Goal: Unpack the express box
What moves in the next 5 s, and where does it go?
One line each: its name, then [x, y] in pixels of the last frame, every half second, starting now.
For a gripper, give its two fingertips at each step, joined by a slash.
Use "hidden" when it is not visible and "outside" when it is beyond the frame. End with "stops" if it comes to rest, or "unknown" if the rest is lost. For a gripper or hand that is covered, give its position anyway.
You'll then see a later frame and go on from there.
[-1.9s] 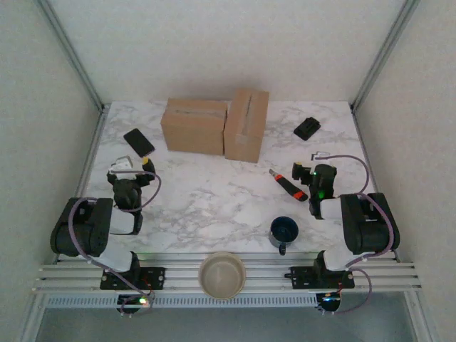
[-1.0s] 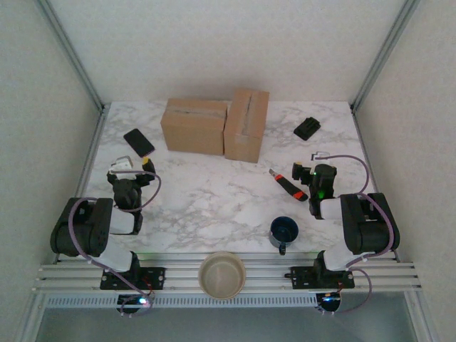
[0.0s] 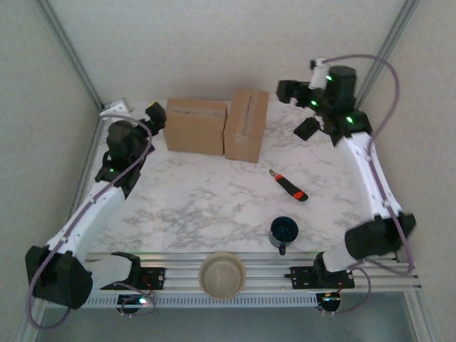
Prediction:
taped cardboard box: [195, 127] [195, 127] [195, 127] [195, 127] [195, 126] [195, 126] [195, 126] [196, 126] [196, 128] [197, 137] [197, 152]
taped cardboard box: [247, 125] [247, 125] [247, 125] [247, 125] [247, 125] [247, 126] [247, 127] [247, 128] [246, 132] [249, 139] [253, 149]
robot's left gripper: [130, 115]/[154, 104] [150, 132]/[170, 118] [151, 130]/[171, 118] [157, 109]/[177, 101] [166, 111]/[184, 105] [167, 112]/[185, 107] [167, 112]/[185, 107] [169, 114]/[186, 109] [170, 115]/[187, 109] [170, 122]/[187, 117] [169, 141]/[187, 136]
robot's right gripper: [281, 85]/[307, 86] [220, 94]/[235, 86] [208, 106]/[221, 98] [206, 107]/[221, 100] [207, 110]/[223, 102] [207, 113]/[226, 101] [211, 108]/[229, 100] [212, 106]/[228, 102] [211, 114]/[227, 108] [213, 125]/[227, 117] [210, 143]/[227, 134]

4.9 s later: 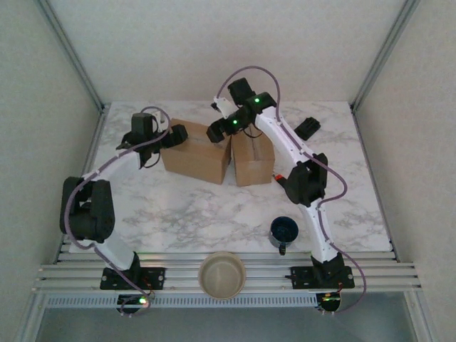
taped cardboard box: [197, 150] [200, 157] [201, 159] [201, 159] [201, 159] [201, 160] [201, 161] [200, 163] [202, 167] [203, 171] [204, 172]
taped cardboard box: [252, 148] [256, 151] [257, 151] [260, 143] [260, 130] [260, 122] stops
robot's left gripper: [168, 138]/[185, 132] [170, 144]/[189, 139] [158, 122]/[179, 116] [146, 126]/[168, 119] [143, 131]/[165, 123] [136, 159]/[153, 147] [143, 173]/[158, 162] [135, 163]/[152, 149] [162, 152]/[177, 141] [171, 156]/[187, 147] [160, 142]/[179, 133]
robot's right gripper: [210, 139]/[225, 131] [222, 144]/[246, 135] [257, 189]/[280, 186] [247, 171]/[266, 173] [252, 141]/[268, 143] [234, 133]/[251, 133] [209, 136]/[224, 133] [209, 148]/[221, 147] [209, 152]/[220, 151] [216, 157]/[232, 156] [262, 151]/[287, 150]

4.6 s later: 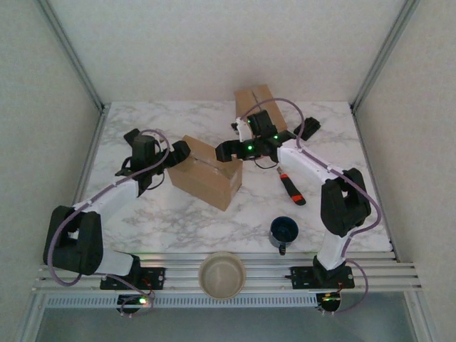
black and red utility knife: [291, 188] [291, 188] [291, 188] [291, 187] [290, 188] [289, 188] [291, 185] [285, 176] [267, 162] [259, 157] [254, 151]
robot's left gripper: [171, 155]/[187, 147] [157, 137]/[177, 128] [152, 138]/[173, 129] [152, 139]/[173, 129] [152, 139]/[172, 129] [149, 140]/[170, 131] [148, 140]/[169, 130] [173, 129]/[192, 123] [235, 139]/[252, 139] [245, 142]/[259, 142] [254, 140]/[254, 140]
robot's right gripper: [217, 156]/[235, 154] [273, 161]/[298, 162] [279, 189]/[301, 191] [282, 190]/[300, 192] [285, 192]/[296, 195] [284, 195]/[295, 197] [285, 195]/[294, 197] [286, 175]/[295, 176] [262, 171]/[269, 168] [254, 169]/[260, 166] [250, 164]/[257, 161]

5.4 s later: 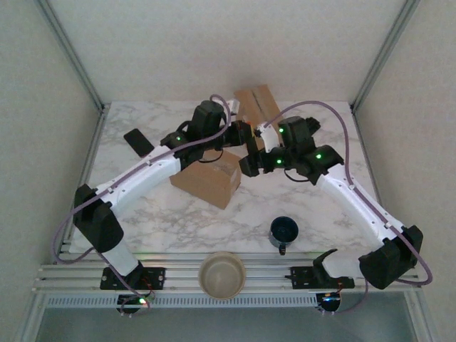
black and red utility knife: [252, 145] [237, 142] [232, 138] [233, 135] [242, 130] [253, 124] [264, 119] [256, 118] [244, 119] [232, 120] [230, 118]
robot's left gripper: [251, 131]/[252, 131] [235, 132]/[237, 132] [231, 131]/[232, 131] [233, 129]/[234, 128] [233, 128]/[234, 127] [234, 126]/[235, 125] [209, 127]/[230, 124] [222, 129]/[238, 141] [224, 116]/[234, 133] [229, 110]/[233, 121] [229, 111]/[230, 113]
robot's right gripper: [241, 164]/[258, 155] [234, 162]/[254, 148] [236, 163]/[255, 151] [237, 155]/[250, 147] [236, 150]/[252, 141] [239, 145]/[244, 142] [255, 137]/[260, 135] [246, 137]/[248, 136] [241, 136]/[241, 135] [236, 139]/[236, 138] [233, 137]/[233, 136]

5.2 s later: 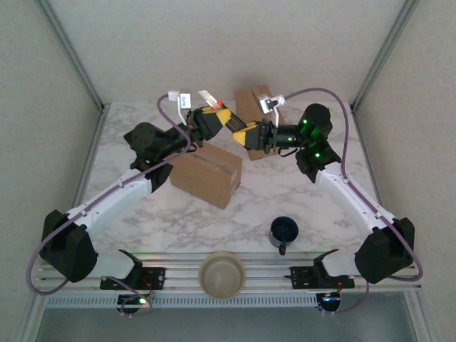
black and red utility knife: [229, 118] [230, 121] [231, 124] [230, 124] [229, 125] [229, 125] [229, 125] [233, 123] [218, 132] [211, 142] [207, 151]
robot's left gripper: [229, 111]/[230, 112] [229, 110]/[230, 111] [231, 114]/[231, 115] [230, 113]/[231, 115] [229, 110]/[232, 117] [230, 111]/[231, 112] [230, 111]/[231, 112] [223, 109]/[229, 114] [156, 144]/[165, 138] [157, 167]/[171, 152] [160, 168]/[172, 153]
robot's right gripper: [233, 137]/[233, 135] [231, 135]/[230, 132] [231, 131]/[230, 125] [227, 129]/[227, 126] [226, 128]/[226, 127] [226, 131]/[226, 130] [224, 130]/[223, 128] [224, 128]/[225, 127] [213, 125]/[217, 122] [204, 151]/[206, 148] [203, 154]/[205, 151]

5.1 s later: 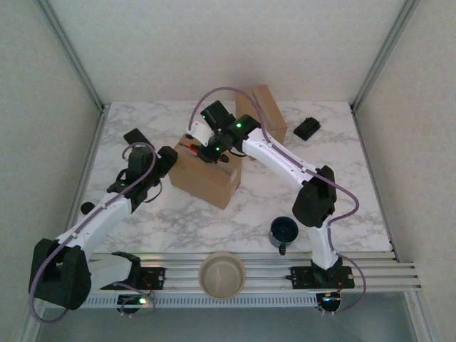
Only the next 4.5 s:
black and red utility knife: [206, 153] [204, 154] [199, 155] [201, 155] [202, 155] [203, 155] [205, 156] [211, 159] [225, 167] [239, 175]
robot's right gripper: [202, 156]/[204, 152] [200, 157]/[202, 153] [197, 158]/[199, 154] [199, 155]/[201, 152] [200, 156]/[202, 153] [202, 158]/[204, 154] [205, 160]/[207, 156] [211, 163]/[213, 159] [226, 173]/[228, 169] [239, 181]/[242, 178]

